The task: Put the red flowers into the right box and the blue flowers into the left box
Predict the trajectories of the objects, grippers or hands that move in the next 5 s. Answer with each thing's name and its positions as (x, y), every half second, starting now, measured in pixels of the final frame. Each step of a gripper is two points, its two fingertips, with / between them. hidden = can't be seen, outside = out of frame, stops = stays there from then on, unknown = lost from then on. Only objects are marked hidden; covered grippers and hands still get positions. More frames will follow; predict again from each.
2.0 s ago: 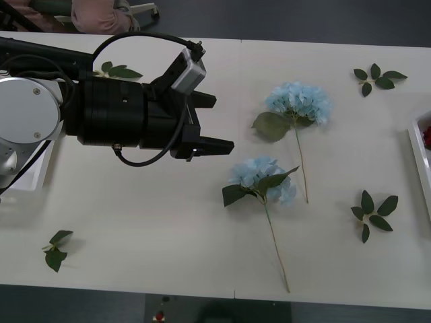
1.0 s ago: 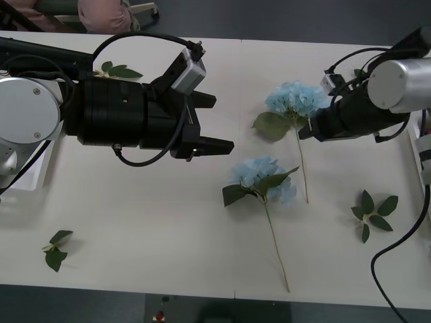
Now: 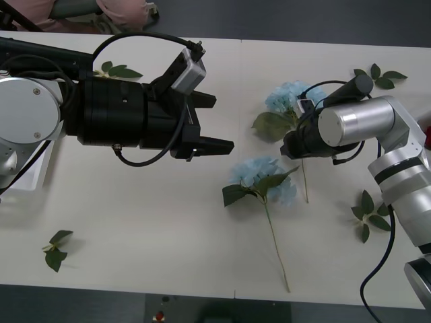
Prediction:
blue hydrangea flower: (295, 120) (292, 120) (299, 84) (306, 48) (285, 35) (264, 22) (248, 13) (248, 15) (247, 14) (196, 9) (71, 26)
left gripper: (233, 147)/(215, 101) (233, 147)/(215, 101) (233, 147)/(215, 101) (233, 147)/(215, 101) (234, 142)/(216, 105) (234, 138)/(216, 109) (239, 128)/(220, 109) (256, 97)/(236, 96) (253, 96)/(245, 96) (204, 79)/(202, 79) (82, 77)/(81, 78)
right gripper: (281, 151)/(301, 151) (294, 152)/(298, 152) (302, 121)/(305, 122) (310, 90)/(312, 92) (287, 71)/(287, 74) (263, 53)/(263, 56) (244, 38)/(243, 42) (244, 38)/(243, 42) (245, 35)/(243, 44) (246, 30)/(242, 47) (250, 33)/(248, 51)

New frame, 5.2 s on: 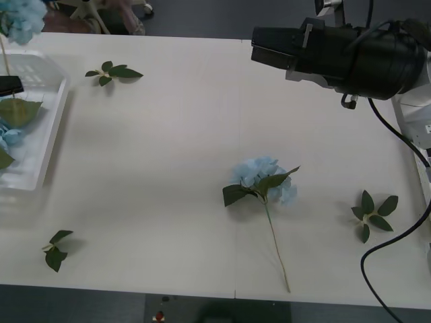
blue hydrangea flower: (9, 39) hidden hidden hidden hidden (4, 124) (7, 121) stops
blue hydrangea flower: (264, 196) (264, 196) (264, 196) (264, 196) (264, 196) (264, 196) (262, 197) (261, 197) (260, 195) (266, 167) (268, 107)
left gripper: (22, 83)/(21, 85) outside outside outside outside outside (90, 124)/(73, 117) (136, 144)/(109, 122) (148, 157)/(123, 130) (151, 158)/(127, 131) (152, 157)/(129, 132)
right gripper: (253, 36)/(252, 54) (286, 100)/(302, 108) (317, 149)/(333, 146) (308, 197)/(326, 192) (280, 209)/(298, 204) (261, 224)/(280, 218) (255, 234)/(276, 228) (254, 234)/(271, 229) (263, 231)/(268, 229) (266, 204)/(270, 203) (267, 147)/(269, 149)

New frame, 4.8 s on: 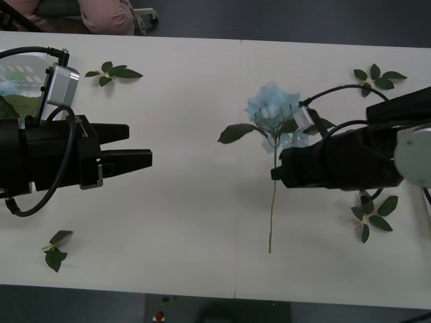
blue hydrangea flower: (274, 137) (260, 61) (246, 12) (245, 5) (245, 5) (247, 5) (244, 12) (155, 32) (17, 61) (4, 92) (13, 95)
left gripper: (152, 158)/(129, 131) (152, 156)/(131, 133) (170, 131)/(154, 119) (218, 103)/(198, 102) (243, 95)/(221, 95) (236, 94)/(230, 94) (234, 92)/(232, 93) (209, 96)/(207, 96) outside outside outside
right gripper: (271, 174)/(274, 175) (261, 108)/(262, 110) (242, 42)/(242, 45) (242, 33)/(242, 36) (242, 33)/(242, 36) (242, 33)/(242, 36) (240, 26)/(243, 42) (242, 26)/(247, 46) (263, 38)/(270, 51) (333, 72)/(343, 61) (391, 102)/(389, 74)

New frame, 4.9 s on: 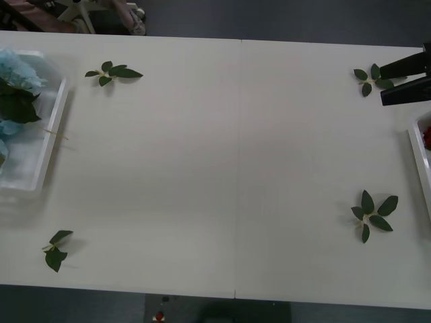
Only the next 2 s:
blue hydrangea flower: (9, 96) (26, 94) stops
left gripper: outside outside outside (75, 120)/(52, 105) (129, 116)/(106, 90)
right gripper: (382, 98)/(380, 73) (422, 112)/(416, 79) (430, 113)/(426, 80) (430, 111)/(430, 77) (430, 111)/(430, 77)

